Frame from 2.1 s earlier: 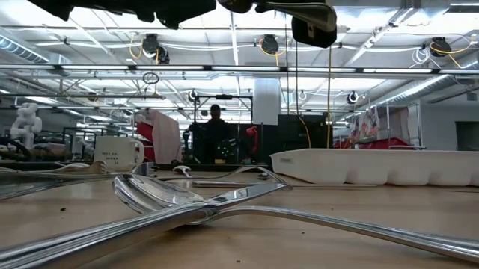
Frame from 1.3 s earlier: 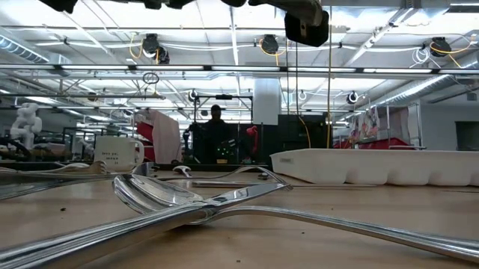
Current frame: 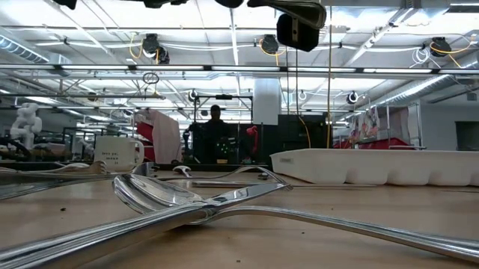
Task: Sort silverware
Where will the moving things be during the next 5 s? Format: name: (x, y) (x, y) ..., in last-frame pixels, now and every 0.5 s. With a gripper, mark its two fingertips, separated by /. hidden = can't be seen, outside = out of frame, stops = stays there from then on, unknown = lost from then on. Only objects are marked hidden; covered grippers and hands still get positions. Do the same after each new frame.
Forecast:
silver spoon: (271, 7) (274, 5) (267, 1) (269, 17) (270, 28) (269, 36) (272, 59) (313, 93) (360, 131) hidden hidden
robot's left gripper: outside outside outside (222, 16)/(222, 16) (220, 16)/(220, 15) (219, 17)/(219, 17) (223, 25)/(222, 21) (219, 40)/(223, 27) (219, 41)/(224, 26) (219, 44)/(225, 28) (218, 47)/(225, 33)
robot's right gripper: outside outside outside (241, 18)/(245, 34) (233, 16)/(237, 31) (221, 31)/(224, 42) (221, 48)/(221, 48) (278, 95)/(278, 95) (341, 126)/(341, 126) (356, 149)/(356, 149) (357, 160)/(358, 160)

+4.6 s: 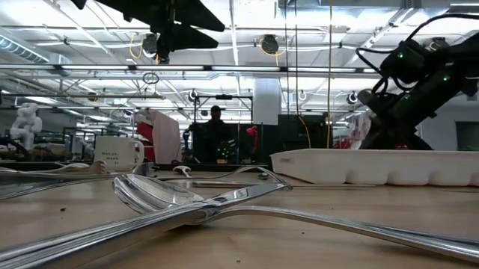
silver fork: (75, 181) (75, 181) (75, 181) (75, 181) (75, 181) (75, 181) (75, 181) (75, 181) (75, 181) (81, 122) (137, 68)
silver fork: (225, 176) (225, 176) (225, 176) (225, 176) (225, 176) (225, 176) (225, 176) (225, 176) (225, 176) (239, 176) (239, 176)
robot's left gripper: (219, 44)/(225, 28) (218, 48)/(225, 33) (217, 49)/(224, 35) (217, 49)/(224, 35) (194, 74)/(196, 56) (135, 117)/(144, 105) (116, 151)/(130, 142) (113, 176)/(129, 167) (107, 194)/(112, 191) (133, 133)/(133, 133) (163, 70)/(164, 70)
robot's right gripper: (358, 153)/(358, 153) (356, 159)/(357, 160) (352, 155)/(357, 160) (352, 99)/(354, 102) (378, 83)/(377, 86) (353, 116)/(353, 117) (340, 117)/(341, 118) (339, 116)/(340, 118) (341, 117)/(341, 118) (332, 113)/(333, 115) (266, 77)/(273, 84)

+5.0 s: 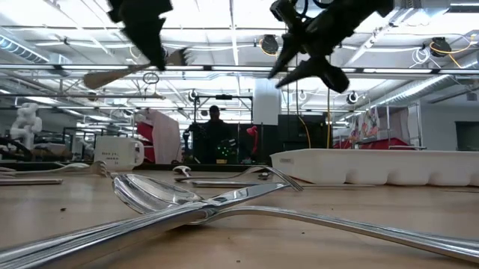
silver fork: (137, 68) (178, 34) (189, 33) (201, 32) (212, 33) (217, 39) (222, 40) (223, 40) (224, 41) (226, 42) (230, 45)
robot's left gripper: (163, 70)/(164, 70) (192, 39)/(192, 39) (193, 38)/(193, 38) (201, 37)/(201, 37) (213, 38)/(212, 38) (217, 43)/(217, 44) (221, 43)/(221, 44) (222, 43)/(221, 43) (222, 43)/(221, 44) (224, 43)/(223, 44) (225, 45)/(224, 47)
robot's right gripper: (266, 77)/(273, 84) (238, 14)/(240, 27) (237, 12)/(241, 35) (239, 21)/(243, 43) (240, 26)/(244, 46) (240, 31)/(244, 44) (241, 32)/(242, 39) (242, 37)/(242, 37) (242, 33)/(245, 46) (243, 40)/(244, 44) (245, 46)/(245, 46)

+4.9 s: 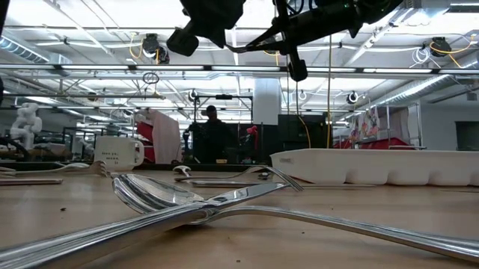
silver fork: (228, 44) (238, 49) (293, 69) (360, 89) (380, 103) (397, 117) (404, 126) (433, 135) (447, 143) (423, 151) (415, 155)
robot's left gripper: (225, 45)/(224, 46) (224, 36)/(222, 47) (189, 19)/(194, 24) (174, 30)/(180, 33) (174, 31)/(180, 34) (173, 34)/(179, 36) (173, 34)/(179, 36) stops
robot's right gripper: (245, 46)/(245, 46) (248, 52)/(248, 52) (296, 69)/(296, 69) (376, 82)/(376, 82) (405, 73)/(405, 73) (396, 85)/(396, 85) (392, 94)/(392, 94) (423, 115)/(423, 115) (428, 124)/(428, 124) (402, 137)/(402, 137) (396, 143)/(396, 143)

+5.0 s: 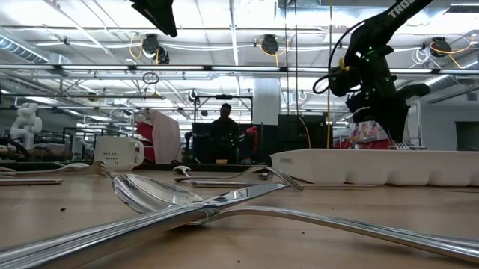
silver fork: (415, 155) (404, 155) hidden hidden hidden hidden hidden hidden hidden hidden hidden
robot's left gripper: (169, 35)/(176, 37) (169, 35)/(176, 37) (165, 46)/(173, 48) (121, 111)/(131, 115) (111, 138)/(109, 143) (114, 126)/(114, 128) (96, 134)/(112, 133) (98, 147)/(110, 148) (102, 147)/(107, 149) (96, 151)/(93, 153) (97, 152)/(94, 154)
robot's right gripper: (396, 143)/(396, 143) (393, 144)/(389, 145) (371, 136)/(369, 134) (332, 73)/(335, 73) (330, 61)/(333, 62) (329, 61)/(332, 61) (328, 60)/(331, 61) stops

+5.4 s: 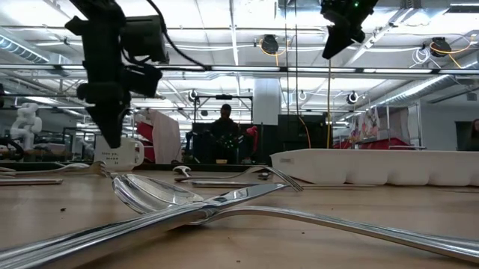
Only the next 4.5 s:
silver fork: (60, 170) (60, 170) (60, 170) (60, 170) (60, 170) (76, 166) (117, 150) (186, 92) (257, 40) (320, 48)
robot's left gripper: (117, 147)/(115, 148) (122, 140)/(114, 140) (110, 144)/(95, 144) (115, 157)/(99, 159) (110, 173)/(93, 177) (101, 175)/(100, 175) (168, 140)/(167, 140) (219, 71)/(219, 71) (249, 30)/(249, 30) (310, 48)/(310, 48)
robot's right gripper: (323, 57)/(325, 58) (322, 57)/(325, 58) (322, 57)/(325, 58) (322, 57)/(325, 58) (322, 57)/(325, 58) (322, 57)/(325, 58) (322, 57)/(325, 58) (316, 57)/(319, 59) (304, 43)/(305, 47) (342, 26)/(344, 29)

